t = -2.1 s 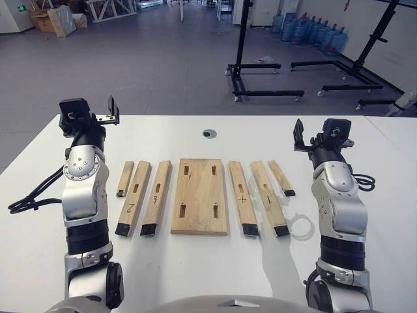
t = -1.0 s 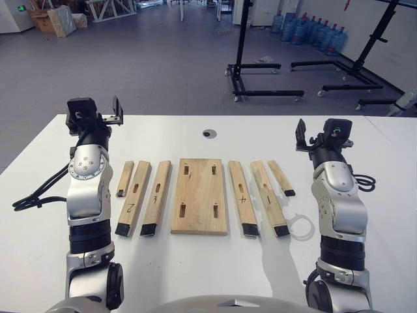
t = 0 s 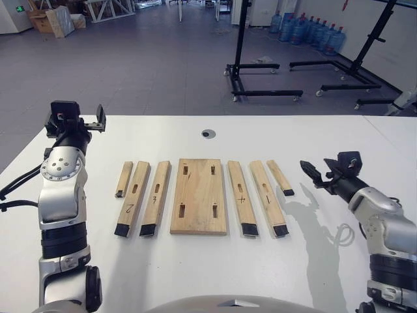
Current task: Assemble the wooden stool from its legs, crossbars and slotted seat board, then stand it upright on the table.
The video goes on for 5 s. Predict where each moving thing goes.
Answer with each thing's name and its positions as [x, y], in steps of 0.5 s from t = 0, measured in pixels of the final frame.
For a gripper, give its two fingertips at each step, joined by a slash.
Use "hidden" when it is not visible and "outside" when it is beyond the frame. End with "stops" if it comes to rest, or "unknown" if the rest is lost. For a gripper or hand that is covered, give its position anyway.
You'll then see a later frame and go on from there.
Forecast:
short wooden crossbar: [281, 178] [281, 178] [280, 178] [280, 178] [246, 145] [215, 128] [195, 136] [195, 136] [193, 136] [189, 136] [135, 147]
left gripper: [55, 106]/[100, 104] [67, 111]/[109, 109] [69, 109]/[111, 108] [71, 108]/[113, 106] [143, 114]/[161, 103] [188, 120]/[193, 102] [190, 121]/[197, 103] [190, 120]/[194, 108] [187, 120]/[191, 115] [181, 120]/[185, 116] [127, 132]/[132, 129]
right gripper: [300, 161]/[324, 158] [281, 173]/[302, 171] [279, 177]/[295, 174] [277, 180]/[288, 178] [243, 150]/[253, 145] [212, 135]/[222, 128] [193, 142]/[203, 134] [193, 143]/[203, 135] [192, 144]/[202, 135] [193, 156]/[211, 142] [229, 171]/[253, 155]

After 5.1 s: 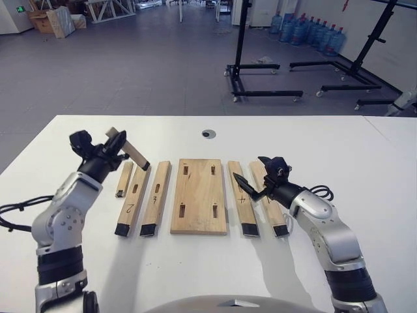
short wooden crossbar: [128, 149] [121, 165] [122, 169] [124, 172] [123, 173] [119, 163] [119, 169] [120, 174] stops
left gripper: [120, 134]/[125, 130] [114, 149]/[120, 147] [115, 154]/[121, 152] [118, 157]/[125, 155] [117, 157]/[123, 156] [111, 147]/[117, 145] [112, 154]/[118, 152] [113, 160]/[119, 158] [116, 168]/[124, 167] [119, 177]/[130, 175] [117, 168]/[135, 167]
right gripper: [233, 173]/[258, 157] [235, 167]/[260, 156] [231, 170]/[256, 159] [230, 170]/[255, 159] [229, 171]/[255, 160] [228, 173]/[253, 162] [228, 174]/[253, 163] [228, 175]/[253, 164] [227, 176]/[252, 164] stops

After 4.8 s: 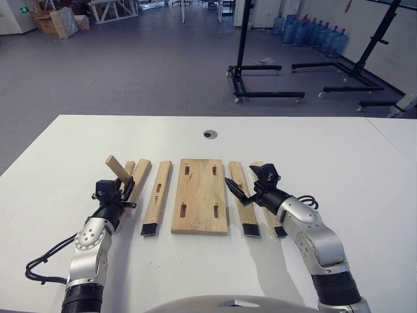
left gripper: [118, 178]/[132, 176] [114, 149]/[135, 150] [103, 106]/[125, 107] [92, 92]/[115, 93] [93, 104]/[115, 104] [90, 122]/[110, 123] [39, 111]/[55, 117] [92, 145]/[109, 151] [113, 170]/[131, 177] [122, 180]/[134, 193] [123, 187]/[134, 200]
right gripper: [225, 177]/[250, 166] [225, 177]/[249, 165] [223, 176]/[248, 164] [223, 176]/[247, 164] [221, 177]/[246, 165] [224, 178]/[248, 165] [240, 182]/[267, 174] [250, 189]/[279, 187] [251, 192]/[282, 190] stops

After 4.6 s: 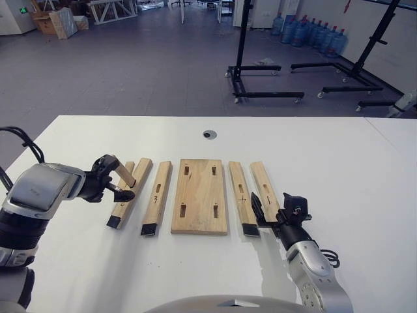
short wooden crossbar: [123, 171] [122, 171] [122, 171] [122, 171] [133, 167] [142, 146] [154, 115] [171, 102] [185, 114] [193, 121] [196, 125]
wooden leg marked 2: [130, 192] [130, 192] [130, 192] [130, 192] [140, 188] [153, 167] [175, 131] [202, 113] [219, 124] [227, 133] [230, 138]
left gripper: [124, 181]/[135, 196] [123, 188]/[134, 201] [123, 195]/[133, 206] [123, 202]/[132, 211] [130, 198]/[139, 208] [147, 180]/[154, 186] [173, 152]/[178, 154] [197, 142]/[202, 144] [207, 157]/[213, 161] [209, 166]/[217, 173] [211, 170]/[218, 178]
right gripper: [253, 192]/[283, 192] [251, 191]/[281, 191] [249, 191]/[280, 189] [247, 190]/[278, 188] [246, 190]/[277, 187] [249, 181]/[279, 176] [253, 151]/[278, 146] [254, 112]/[265, 114] [250, 98]/[248, 111] [239, 93]/[230, 110] [232, 96]/[225, 110]

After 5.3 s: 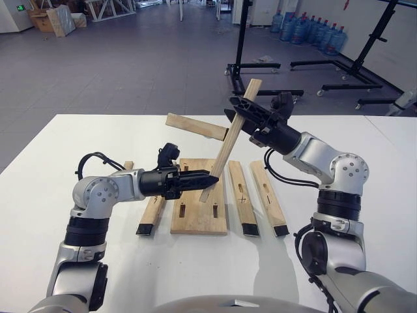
short wooden crossbar: [197, 127] [201, 129] [222, 104] [232, 89] [212, 131] [206, 142] [205, 136] [202, 143] [204, 137] stops
wooden leg marked 2: [231, 140] [233, 142] [255, 116] [268, 99] [249, 134] [241, 143] [238, 139] [235, 145] [237, 140] [241, 140] [240, 145]
left gripper: [211, 172]/[219, 179] [213, 173]/[219, 182] [197, 170]/[206, 177] [183, 161]/[198, 167] [182, 160]/[198, 165] [185, 170]/[201, 175] [189, 173]/[205, 180] [192, 175]/[209, 182] [194, 176]/[210, 183] [197, 176]/[213, 185] [199, 176]/[214, 185]
right gripper: [229, 98]/[224, 110] [229, 105]/[226, 112] [248, 87]/[252, 88] [256, 84]/[264, 75] [232, 135]/[236, 118] [225, 146]/[227, 129] [224, 137]/[226, 121] [220, 144]/[222, 129] [222, 139]/[225, 123] [227, 138]/[230, 123] [227, 143]/[231, 128]

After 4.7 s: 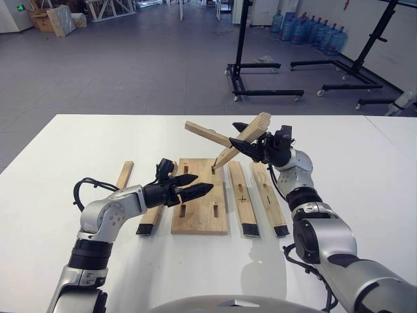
short wooden crossbar: [209, 134] [206, 140] [202, 145] [200, 149] [198, 149] [192, 150] [193, 150] [188, 148] [181, 147] [177, 145] [178, 143]
wooden leg marked 2: [242, 140] [238, 148] [233, 157] [230, 161] [229, 159] [223, 157] [225, 156] [220, 153] [213, 149] [207, 146] [205, 144]
wooden leg marked 3: [157, 198] [154, 198] [151, 199] [146, 200] [139, 201] stops
slotted wooden seat board: [199, 196] [193, 199] [186, 203] [181, 206] [178, 208] [177, 209] [177, 209] [177, 208] [176, 207] [175, 203] [173, 197]
left gripper: [198, 176]/[214, 185] [199, 177]/[215, 186] [200, 177]/[216, 186] [199, 172]/[215, 182] [196, 160]/[212, 171] [195, 165]/[211, 177] [178, 169]/[192, 184] [176, 170]/[189, 186] [178, 171]/[192, 186] [179, 172]/[195, 187] [180, 172]/[196, 186]
right gripper: [229, 138]/[233, 123] [226, 147]/[229, 132] [223, 155]/[226, 140] [221, 160]/[223, 145] [220, 159]/[221, 145] [215, 159]/[215, 144] [216, 158]/[215, 143] [210, 154]/[209, 140] [201, 150]/[201, 136] [194, 145]/[195, 134] [191, 142]/[194, 133]

